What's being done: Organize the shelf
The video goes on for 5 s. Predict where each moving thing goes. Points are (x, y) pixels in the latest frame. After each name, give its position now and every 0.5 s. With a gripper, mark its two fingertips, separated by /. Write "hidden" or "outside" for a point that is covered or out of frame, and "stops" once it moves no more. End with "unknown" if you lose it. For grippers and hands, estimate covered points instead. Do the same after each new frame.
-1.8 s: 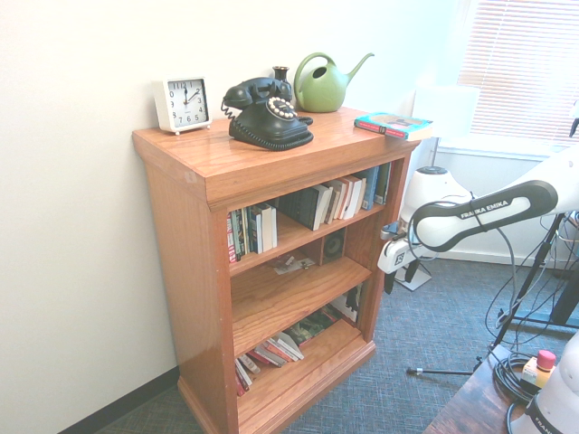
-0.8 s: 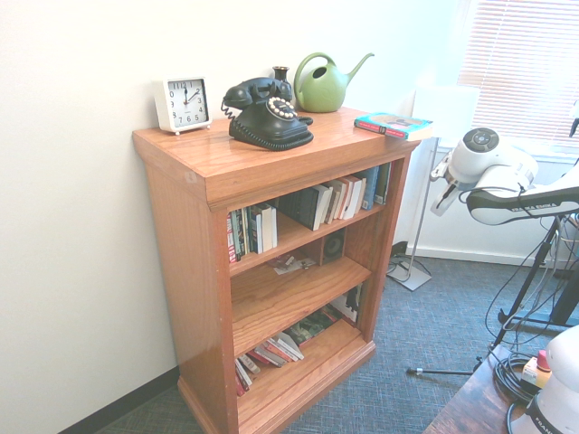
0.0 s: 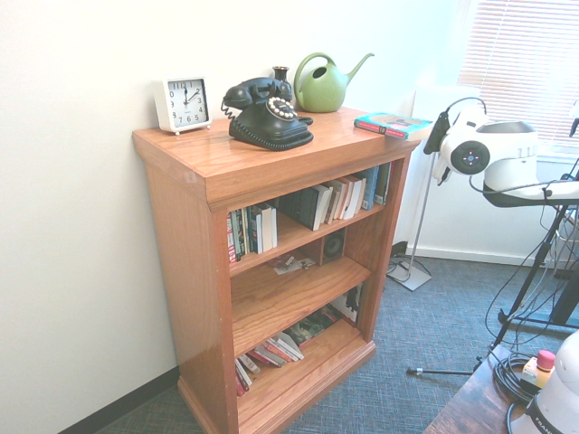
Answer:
teal and red book: (393, 126) (393, 126) (393, 126) (393, 126) (393, 126) (393, 126) (393, 125) (393, 125) (408, 111) (428, 112) (419, 154)
robot gripper: (436, 163)/(444, 128) (425, 159)/(432, 125) (413, 154)/(420, 121) (404, 150)/(409, 117) (400, 148)/(405, 115) (396, 146)/(402, 113) (398, 133)/(400, 124) (399, 131)/(401, 123) (414, 120)/(418, 112) (432, 120)/(437, 114) (424, 163)/(430, 158)

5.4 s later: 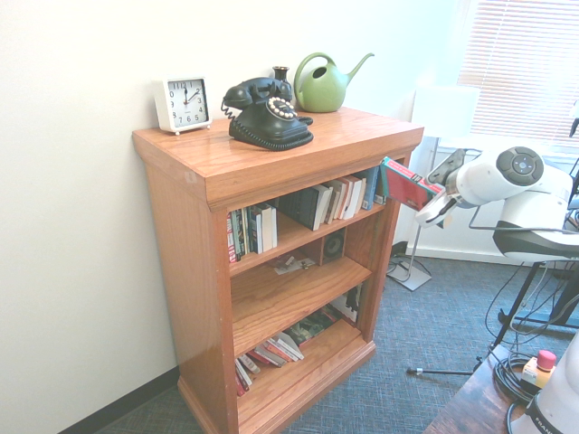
teal and red book: (413, 188) (376, 224) (356, 229) (336, 233) (319, 234) (306, 230) (299, 227) (293, 224) stops
robot gripper: (419, 198)/(424, 193) (385, 231)/(390, 225) (363, 234)/(368, 229) (341, 237)/(347, 232) (323, 236)/(328, 232) (309, 231)/(315, 226) (301, 228)/(307, 224) (293, 226)/(299, 222) (285, 224)/(291, 220) (278, 227)/(299, 213) (282, 227)/(307, 211)

